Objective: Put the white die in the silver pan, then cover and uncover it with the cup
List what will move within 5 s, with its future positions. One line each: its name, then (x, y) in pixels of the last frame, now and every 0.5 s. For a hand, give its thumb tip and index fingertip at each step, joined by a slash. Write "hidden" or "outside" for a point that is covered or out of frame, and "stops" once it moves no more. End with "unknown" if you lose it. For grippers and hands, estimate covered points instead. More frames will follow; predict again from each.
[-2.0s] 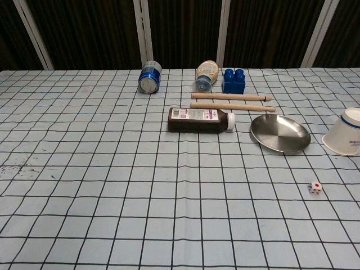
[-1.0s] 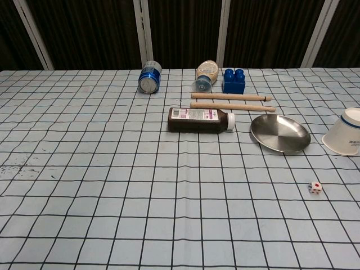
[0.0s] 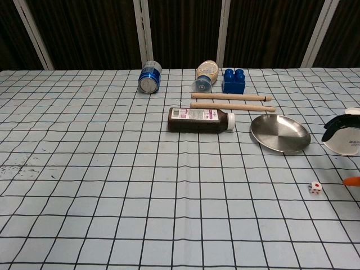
white die: (315, 188) (315, 188) (315, 188) (315, 188) (315, 188) (315, 188) (316, 188) (318, 186) (316, 164) (302, 134) (286, 118)
robot hand with orange thumb tip: (344, 182)/(323, 141) (331, 190)/(316, 155) (324, 198)/(313, 169) (320, 197)/(313, 173) (316, 192)/(315, 176) (314, 194)/(312, 178) (314, 194)/(315, 180) (316, 191)/(318, 178) (314, 171)/(316, 157) (300, 139)/(301, 126) (284, 122)/(285, 111)

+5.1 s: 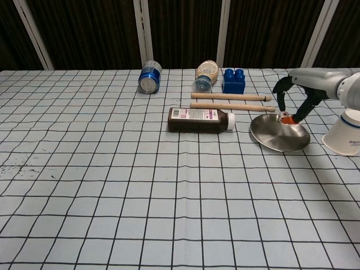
white die: (283, 117) (276, 129) (279, 131) (283, 132) stops
white paper cup with blue stripe: (346, 132) (346, 132) (346, 132) (346, 132) (346, 132) (346, 132) (346, 132) (346, 132) (345, 133) (343, 127) (325, 117)
robot hand with orange thumb tip: (281, 120)/(282, 110) (273, 132)/(274, 123) (276, 134)/(277, 125) (283, 139)/(278, 120) (301, 131)/(287, 96) (342, 114)/(329, 76) (359, 123)/(345, 88) (359, 128)/(348, 101) (359, 128)/(353, 109) (356, 122)/(352, 104) (337, 112)/(333, 93)

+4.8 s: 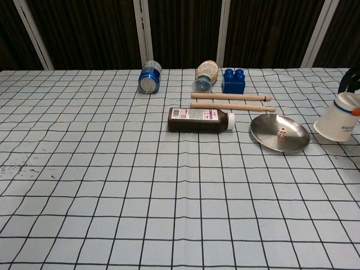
silver pan: (280, 133) (280, 133) (280, 133) (280, 133) (281, 134) (278, 135) (276, 133) (289, 132) (288, 140) (287, 138) (294, 137)
white paper cup with blue stripe: (340, 118) (302, 116) (280, 118) (281, 123) (285, 127) (277, 125) (281, 118) (301, 128) (282, 128) (291, 121) (304, 130)
robot hand with orange thumb tip: (353, 113)/(349, 94) (314, 110)/(310, 92) (290, 113)/(287, 94) (290, 118)/(288, 100) (292, 122)/(290, 103) (283, 122)/(281, 102) (286, 118)/(286, 96) (307, 128)/(304, 105) (288, 128)/(286, 105) (296, 121)/(295, 100) (311, 130)/(308, 107)

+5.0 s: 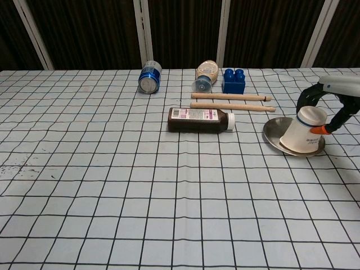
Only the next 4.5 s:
silver pan: (294, 137) (277, 137) stops
white paper cup with blue stripe: (304, 130) (277, 131) (289, 114) (340, 102) (355, 115) (351, 117) (348, 116) stops
robot hand with orange thumb tip: (311, 130)/(308, 107) (282, 132)/(281, 108) (295, 114)/(293, 91) (347, 102)/(345, 79) (359, 115)/(359, 93) (357, 116)/(356, 95) (359, 114)/(354, 85) (359, 113)/(353, 78) outside outside

